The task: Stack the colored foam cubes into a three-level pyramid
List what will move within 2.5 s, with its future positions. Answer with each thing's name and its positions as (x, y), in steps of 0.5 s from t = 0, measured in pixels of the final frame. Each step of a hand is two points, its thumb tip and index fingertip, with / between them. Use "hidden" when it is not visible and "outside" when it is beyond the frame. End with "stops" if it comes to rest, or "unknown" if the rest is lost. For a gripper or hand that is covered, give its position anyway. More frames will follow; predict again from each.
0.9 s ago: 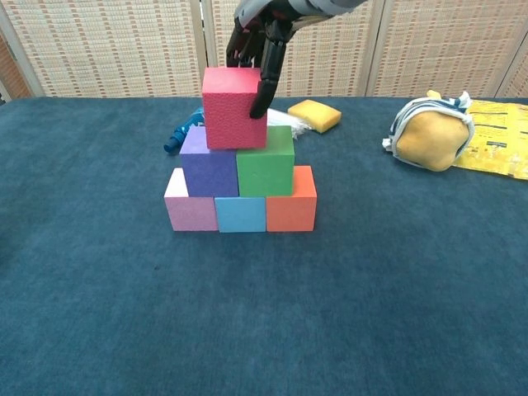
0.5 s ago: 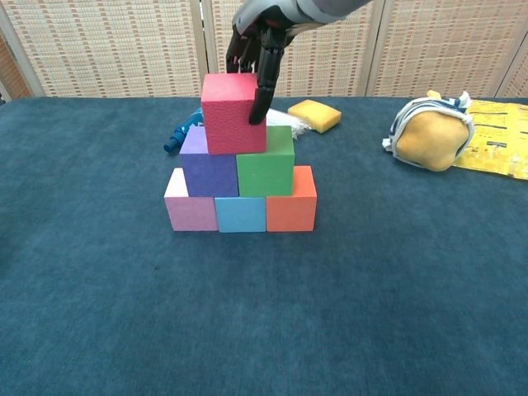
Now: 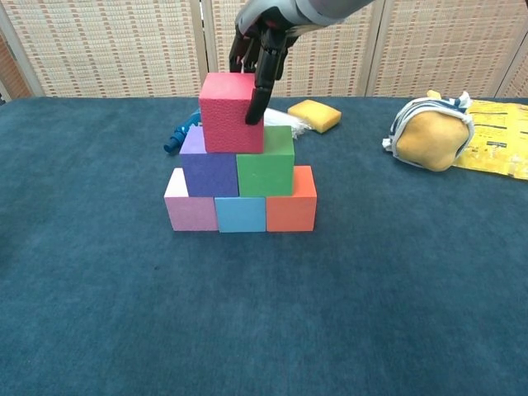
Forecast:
black and gray robot hand: (251, 121)/(236, 78) (250, 122)/(230, 76) (252, 122)/(226, 71) (278, 110)/(247, 53) outside outside

